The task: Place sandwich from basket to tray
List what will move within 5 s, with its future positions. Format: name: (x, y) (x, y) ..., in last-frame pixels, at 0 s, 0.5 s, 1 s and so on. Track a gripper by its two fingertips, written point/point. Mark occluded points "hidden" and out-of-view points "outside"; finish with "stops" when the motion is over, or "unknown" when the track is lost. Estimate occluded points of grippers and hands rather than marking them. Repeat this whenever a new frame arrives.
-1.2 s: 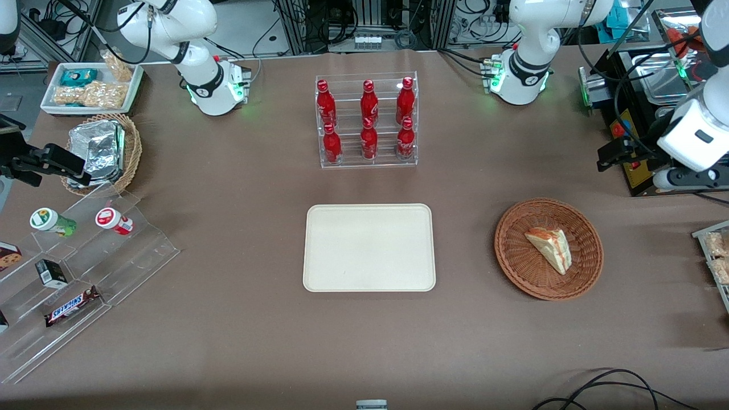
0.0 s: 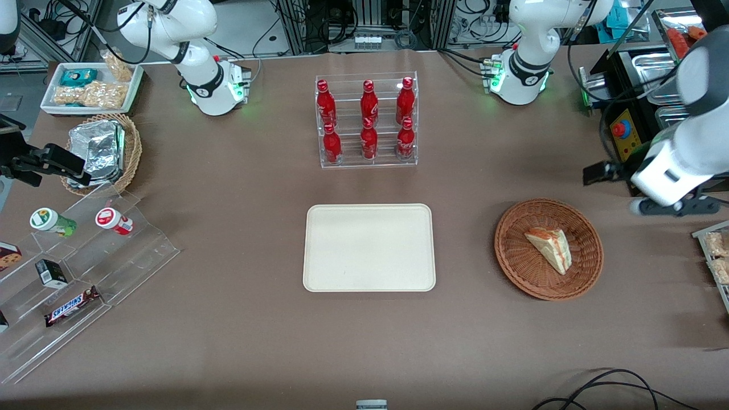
triangular sandwich: (550, 247) (550, 247) (550, 247) (555, 242) (530, 239) (468, 242) (401, 245) (374, 239) (366, 240) stops
gripper: (586, 181)/(628, 180) (555, 223)/(588, 216) (550, 249)/(570, 228) (547, 242)/(555, 232) (551, 232)/(556, 228) (450, 237)/(455, 235) (401, 231)/(406, 230) (371, 226)/(376, 225) (365, 229)/(372, 228) (354, 233)/(381, 230) (393, 223)/(429, 215)

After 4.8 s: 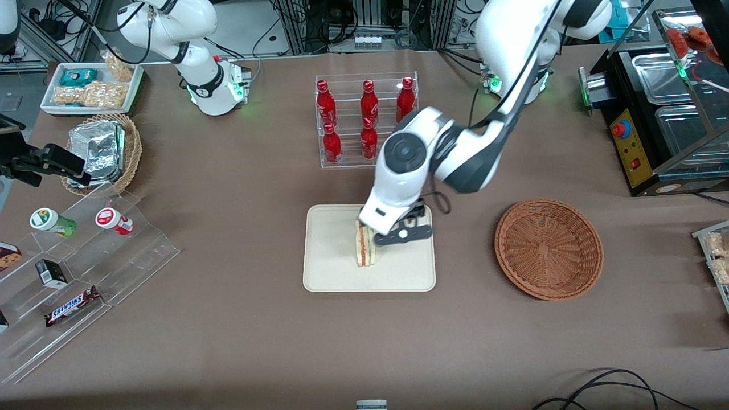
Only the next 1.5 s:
gripper: (374, 227)/(408, 221) (433, 229)/(467, 216) (513, 216)/(548, 202) (566, 186)/(606, 180)

